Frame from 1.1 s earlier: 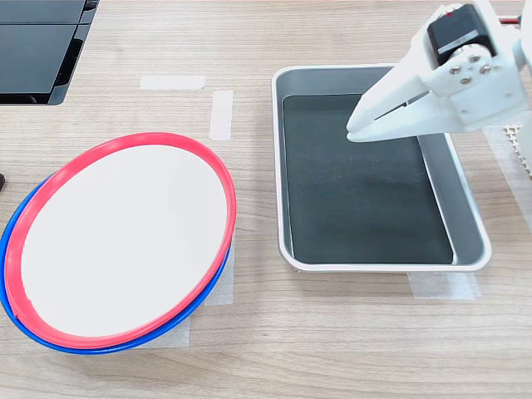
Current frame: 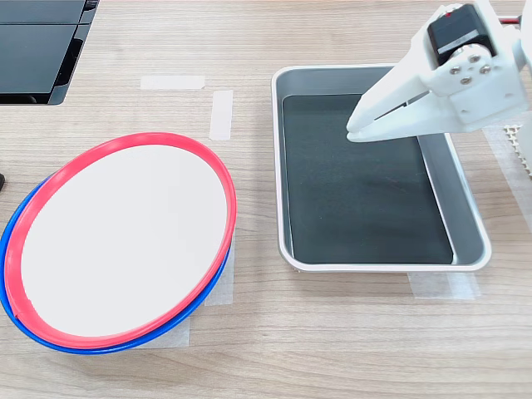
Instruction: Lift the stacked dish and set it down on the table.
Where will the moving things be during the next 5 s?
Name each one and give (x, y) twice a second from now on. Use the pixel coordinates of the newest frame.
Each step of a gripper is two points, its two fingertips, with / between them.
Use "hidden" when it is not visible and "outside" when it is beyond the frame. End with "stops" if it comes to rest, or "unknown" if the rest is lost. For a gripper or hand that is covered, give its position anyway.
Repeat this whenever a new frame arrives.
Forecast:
white dish with red rim: (121, 241) (121, 241) (121, 241) (121, 241) (121, 241) (119, 256) (110, 249) (119, 194) (133, 129) (147, 64) (150, 72)
gripper: (327, 117)/(327, 116) (327, 117)/(327, 116) (329, 114)/(327, 109) (237, 156)/(225, 133) (217, 195)/(203, 172) (195, 216)/(194, 213) (181, 205)/(180, 204) (149, 83)/(149, 82) (181, 19)/(181, 18) (193, 50)/(193, 50) (201, 64)/(201, 64)

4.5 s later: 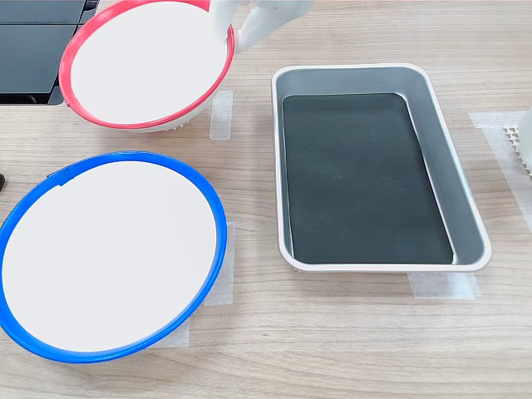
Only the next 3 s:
white dish with red rim: (147, 64) (150, 72) (154, 79) (158, 82) stops
gripper: (193, 50)/(193, 50) (201, 64)/(201, 64) (200, 71)/(200, 67) (224, 75)/(222, 59) (253, 34)/(253, 34) (319, 119)/(319, 119) (328, 124)/(328, 124)

